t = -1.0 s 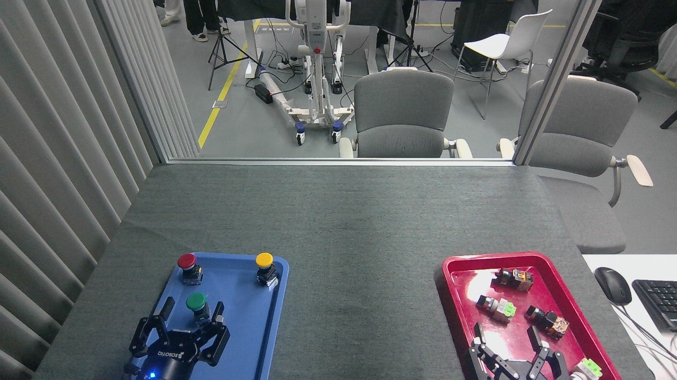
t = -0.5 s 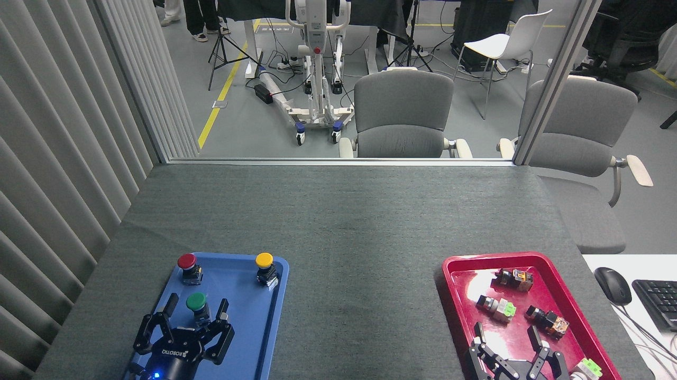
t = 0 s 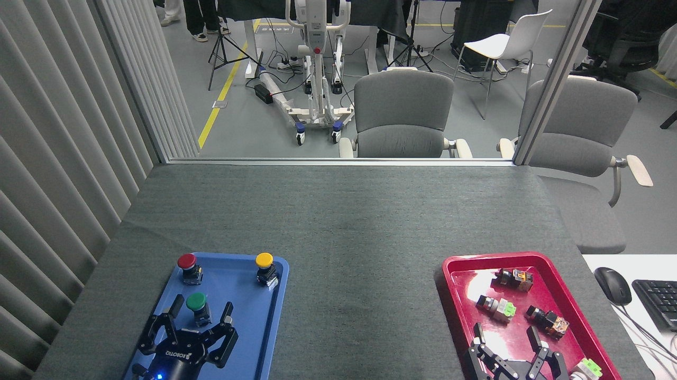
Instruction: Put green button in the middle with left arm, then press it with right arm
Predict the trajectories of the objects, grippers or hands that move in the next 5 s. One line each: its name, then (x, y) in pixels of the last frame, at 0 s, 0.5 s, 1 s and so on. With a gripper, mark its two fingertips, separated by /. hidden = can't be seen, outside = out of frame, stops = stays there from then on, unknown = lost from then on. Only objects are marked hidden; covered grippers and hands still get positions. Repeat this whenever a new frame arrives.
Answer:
green push button: (198, 307) (198, 307) (198, 307) (198, 307) (198, 307) (209, 302) (299, 305) (360, 321) (368, 333) stops
robot's left gripper: (186, 293)/(231, 300) (180, 293)/(225, 299) (168, 312)/(214, 310) (182, 311)/(225, 308) (187, 306)/(219, 303) (207, 298)/(207, 298) (332, 295)/(332, 295) (378, 316)/(380, 319) (357, 316)/(389, 343) (266, 295)/(306, 312) (195, 294)/(239, 298)
robot's right gripper: (525, 326)/(476, 325) (526, 327)/(476, 325) (526, 326)/(477, 325) (526, 326)/(476, 325) (526, 327)/(477, 325) (530, 330)/(481, 328) (530, 331)/(481, 329) (525, 332)/(476, 329) (518, 329)/(471, 327) (484, 318)/(441, 319) (418, 301)/(395, 304)

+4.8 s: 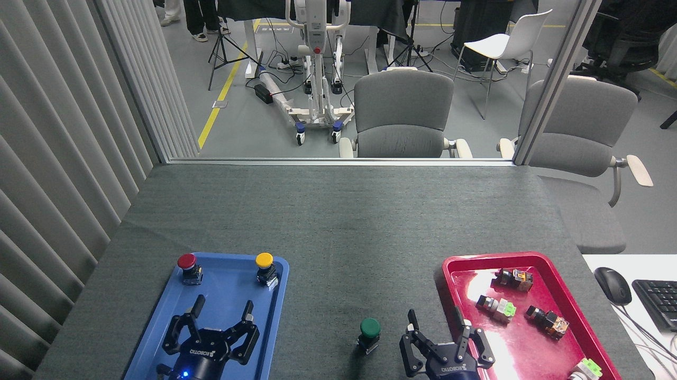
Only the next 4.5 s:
robot's left gripper: (209, 293)/(252, 299) (197, 297)/(240, 303) (190, 293)/(233, 300) stops
robot's right gripper: (449, 307)/(412, 310) (381, 301)/(368, 304) (366, 313)/(358, 315) (366, 319)/(359, 321) (369, 326)/(360, 327) (380, 313)/(367, 315) (427, 307)/(387, 309) (512, 334)/(463, 330) stops

